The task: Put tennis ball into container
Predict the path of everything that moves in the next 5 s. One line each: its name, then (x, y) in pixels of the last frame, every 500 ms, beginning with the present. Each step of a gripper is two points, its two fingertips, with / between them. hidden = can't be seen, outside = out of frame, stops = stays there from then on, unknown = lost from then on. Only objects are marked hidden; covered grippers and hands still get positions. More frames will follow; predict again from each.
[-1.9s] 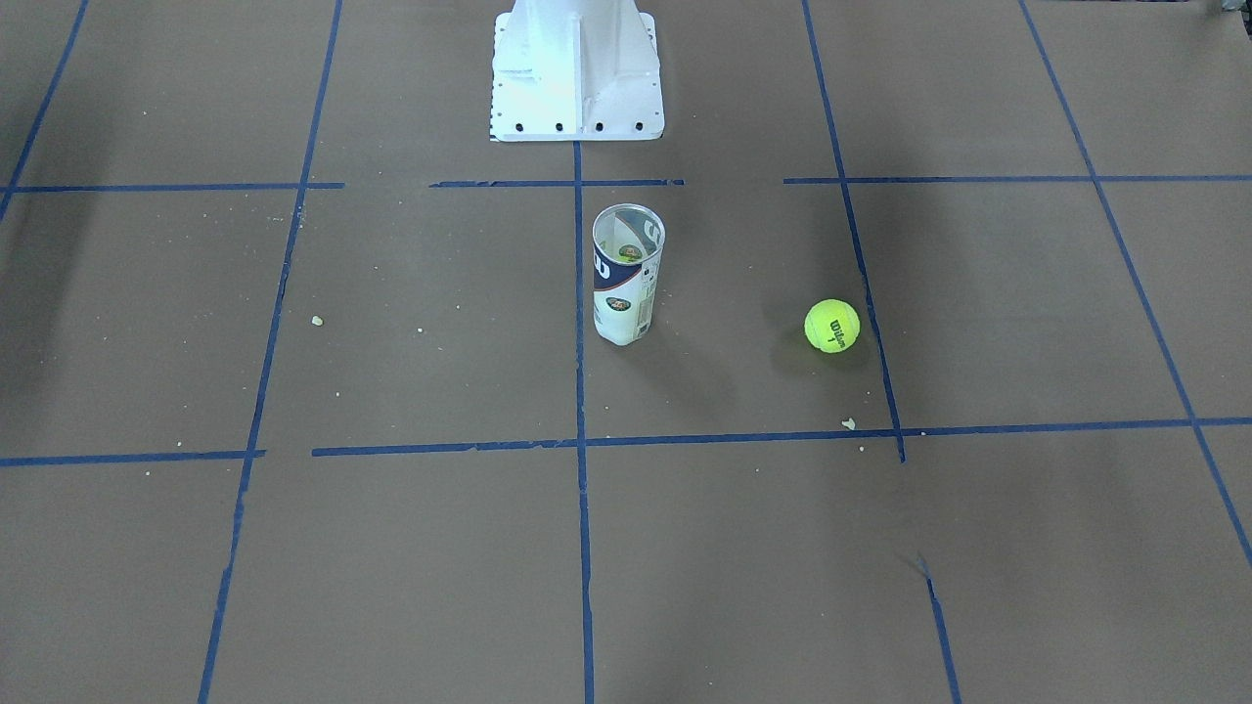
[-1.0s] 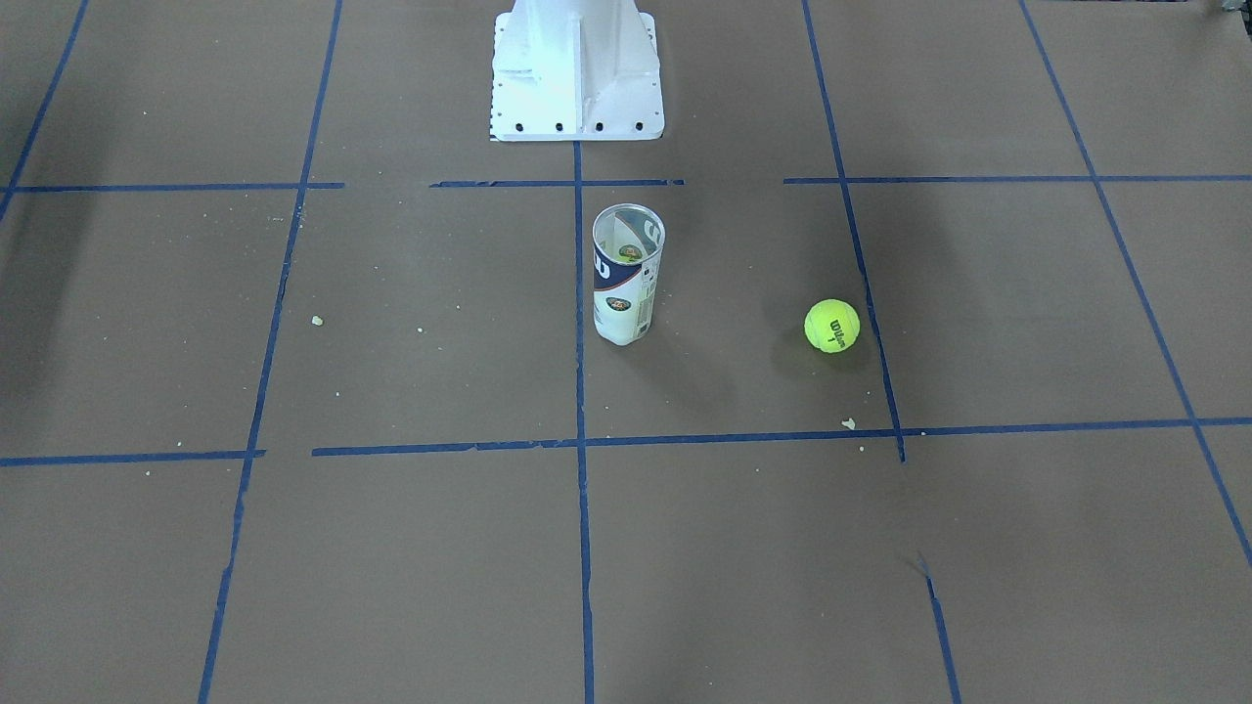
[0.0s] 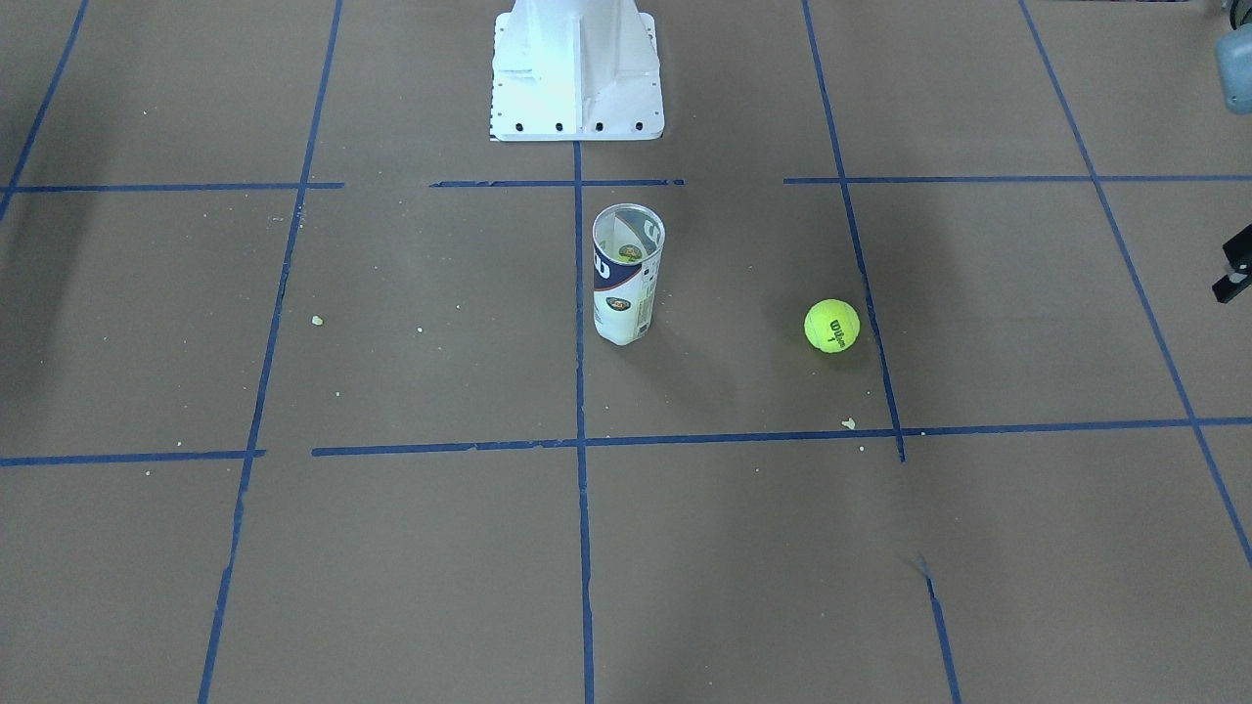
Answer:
yellow tennis ball: (831, 325) (831, 325) (831, 325) (831, 325) (831, 325) (831, 325) (832, 318) (835, 281) (838, 244) (824, 212) (711, 205)
black robot gripper: (1221, 297)/(1250, 303) (1101, 299)/(1145, 302) (981, 301)/(1038, 301) (862, 303)/(932, 299) (837, 313)/(906, 307) (815, 322)/(883, 314) (799, 323)/(865, 313) (800, 286)/(868, 273) (802, 249)/(872, 233) (788, 216)/(858, 199) (677, 212)/(744, 193)

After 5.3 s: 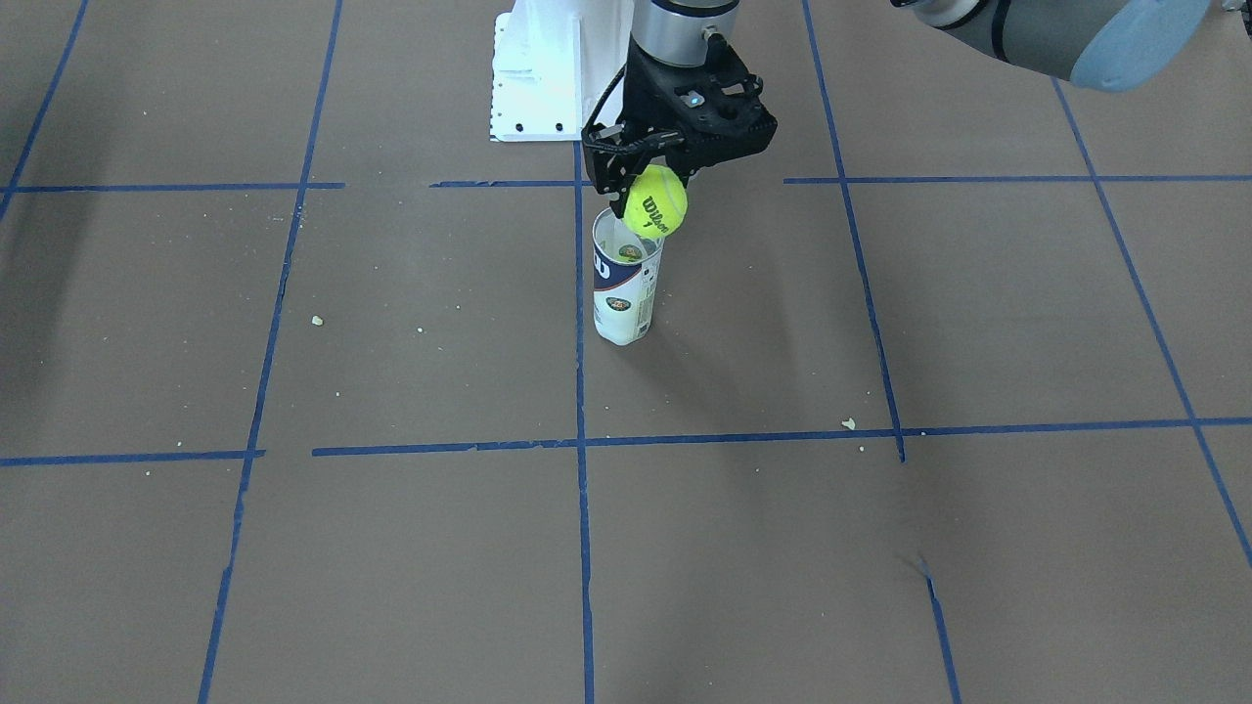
yellow tennis ball: (653, 201) (643, 219) (633, 238) (628, 246) stops
black robot gripper: (620, 209)/(687, 190) (611, 211)/(685, 191) (601, 212)/(683, 193) (701, 236)/(791, 223) (905, 282)/(1002, 281) (1105, 327)/(1209, 338) outside outside outside outside outside

